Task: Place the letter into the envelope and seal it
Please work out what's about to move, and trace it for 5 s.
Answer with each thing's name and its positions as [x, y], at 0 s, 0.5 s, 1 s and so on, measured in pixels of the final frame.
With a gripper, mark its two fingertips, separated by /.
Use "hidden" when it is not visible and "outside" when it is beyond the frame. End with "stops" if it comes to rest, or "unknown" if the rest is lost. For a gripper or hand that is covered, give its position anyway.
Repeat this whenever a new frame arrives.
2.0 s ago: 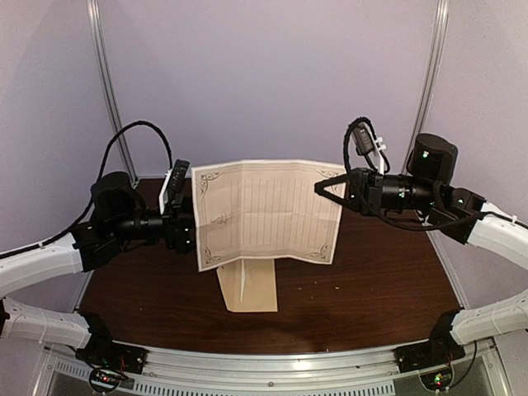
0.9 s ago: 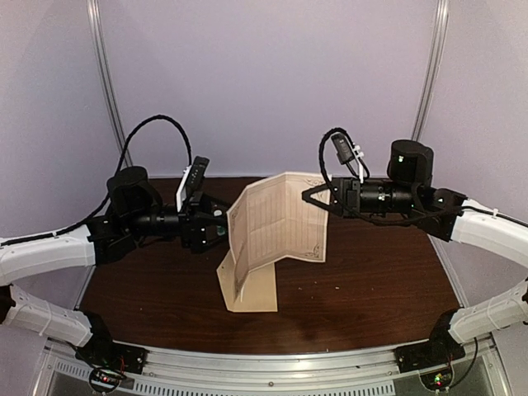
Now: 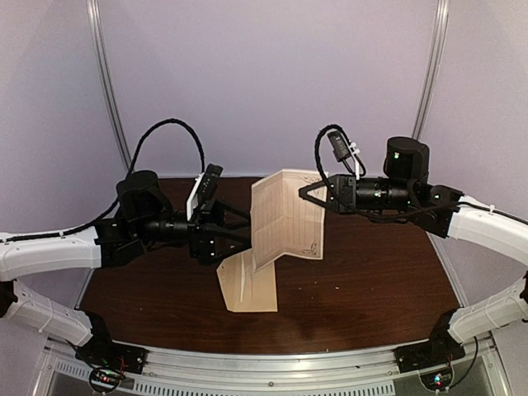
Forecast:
robot's left gripper: [253, 220]/[251, 243] [255, 212]/[258, 234] [265, 214]/[267, 240] [261, 210]/[271, 230] [261, 212]/[271, 230] [254, 212]/[269, 221] [255, 218]/[255, 218] [253, 216]/[253, 216] [256, 216]/[256, 216] [260, 220]/[260, 220] [261, 224]/[261, 224]
robot's right gripper: [300, 193]/[300, 193] [299, 196]/[299, 196] [301, 192]/[301, 192] [305, 190]/[305, 190] [308, 191]/[308, 191] [308, 193]/[308, 193] [307, 193]/[314, 193] [347, 156]/[367, 163] [325, 220]/[338, 215] [306, 236]/[312, 227] [305, 225]/[305, 223]

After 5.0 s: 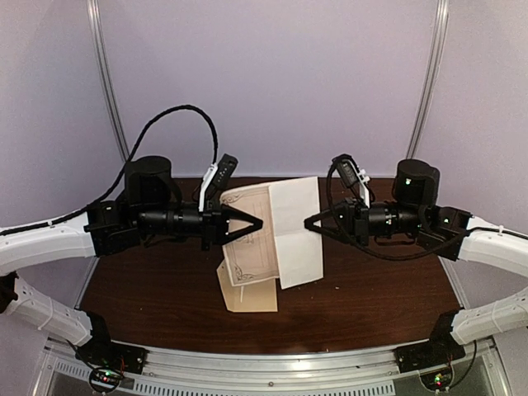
decorated paper letter: [276, 232] [272, 242] [267, 257] [261, 264] [254, 257] [248, 250] [243, 246] [242, 251] [243, 255] [255, 235] [280, 212]
robot's left gripper: [261, 224]/[261, 224] [231, 195]/[243, 208] [239, 182]/[251, 199] [268, 221]/[271, 228] [266, 220]/[267, 220] [254, 209]/[254, 209] [244, 202]/[244, 202] [246, 211]/[246, 212] [247, 213]/[247, 213] [245, 204]/[248, 214] [183, 174]/[202, 176]
robot's right gripper: [305, 224]/[305, 223] [310, 224]/[310, 224] [297, 244]/[297, 244] [288, 253]/[288, 253] [288, 255]/[289, 254] [289, 261]/[290, 260] [293, 264]/[293, 264] [277, 239]/[281, 231] [265, 247]/[267, 243] [272, 242]/[272, 242] [302, 213]/[302, 213]

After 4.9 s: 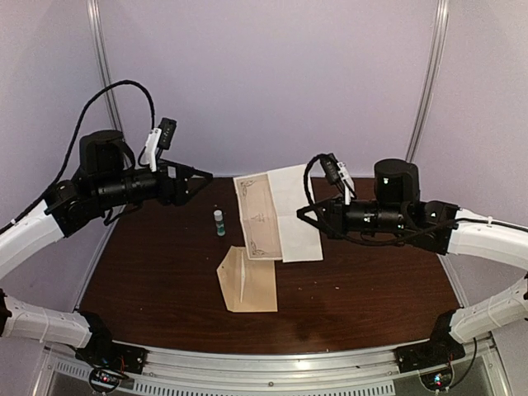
robot's left gripper: [195, 172]/[212, 178] [192, 194]/[209, 194] [245, 213]/[250, 229] [257, 212]/[258, 230] [267, 214]/[266, 226] [270, 216]/[269, 223] [271, 220]/[270, 222] [270, 221]/[270, 221] [265, 217]/[265, 217] stops
robot's right gripper: [298, 214]/[298, 214] [307, 204]/[307, 204] [295, 213]/[295, 213] [295, 215]/[295, 215] [290, 223]/[290, 223] [290, 223]/[290, 223] [290, 223]/[290, 223] [290, 222]/[290, 222] [322, 201]/[324, 192] [296, 230]/[298, 220] [290, 222]/[290, 219]

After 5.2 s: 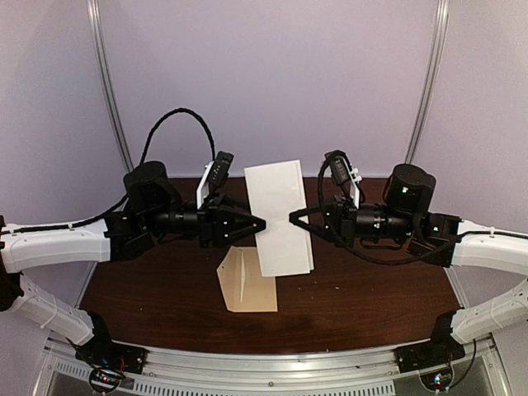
decorated paper letter: [280, 219] [286, 196] [287, 194] [286, 199] [284, 208] [282, 213] [227, 198] [211, 218] [209, 238] [220, 260] [229, 267]
robot's left gripper: [266, 217]/[265, 225] [268, 237]/[267, 242] [268, 237]/[267, 241] [269, 209]/[270, 216] [270, 206]/[271, 209] [269, 208]/[269, 208] [209, 192]/[209, 192] [200, 215]/[200, 215] [197, 234]/[198, 234] [210, 256]/[210, 256] [220, 262]/[221, 262]
robot's right gripper: [290, 217]/[290, 217] [297, 195]/[297, 195] [298, 192]/[298, 192] [295, 204]/[295, 204] [295, 208]/[295, 208] [293, 215]/[296, 210] [285, 249]/[298, 240] [260, 283]/[275, 277] [251, 291]/[265, 286] [258, 289]/[272, 284] [264, 287]/[279, 281]

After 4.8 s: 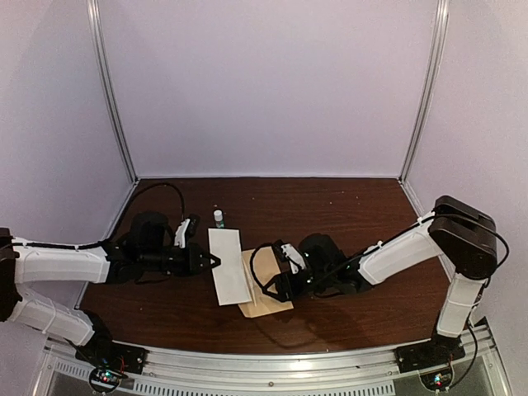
decorated paper letter: [229, 266] [229, 270] [231, 267] [259, 277] [277, 293] [281, 273] [286, 232] [287, 208] [283, 206] [282, 244] [284, 283]
robot's left gripper: [219, 262]/[219, 262] [219, 266]/[219, 266] [217, 265]/[217, 265] [248, 270]/[248, 270] [272, 288]/[272, 288] [272, 280]/[273, 291] [244, 239]/[253, 254] [253, 229]/[255, 234] [254, 228]/[254, 228] [247, 253]/[247, 253] [248, 285]/[248, 285]
robot's right gripper: [264, 290]/[277, 285] [265, 281]/[282, 276] [265, 271]/[284, 264] [283, 240]/[297, 222] [292, 261]/[296, 249] [292, 260]/[292, 260] [321, 203]/[321, 203] [331, 181]/[331, 181] [333, 186]/[333, 184] [331, 200]/[348, 190] [299, 258]/[306, 244]

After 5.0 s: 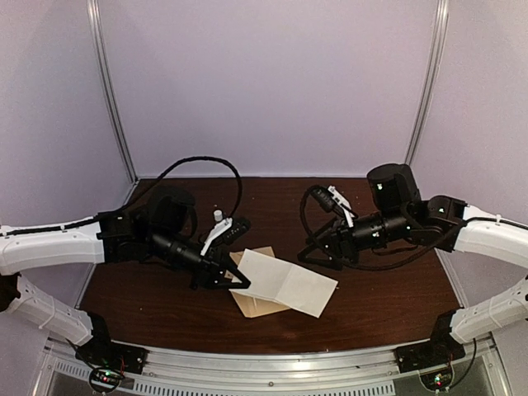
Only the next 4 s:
decorated paper letter: [284, 283] [285, 284] [284, 276] [278, 246] [272, 216] [267, 201] stops
robot's left gripper: [248, 285]/[248, 285] [250, 286]/[250, 286] [251, 281]/[251, 284] [238, 217]/[245, 235] [249, 202]/[251, 215] [253, 203]/[253, 207] [256, 207]/[256, 208] stops
robot's right gripper: [299, 258]/[306, 244] [289, 274]/[291, 266] [287, 272]/[287, 272] [300, 218]/[300, 218] [286, 193]/[286, 193] stops

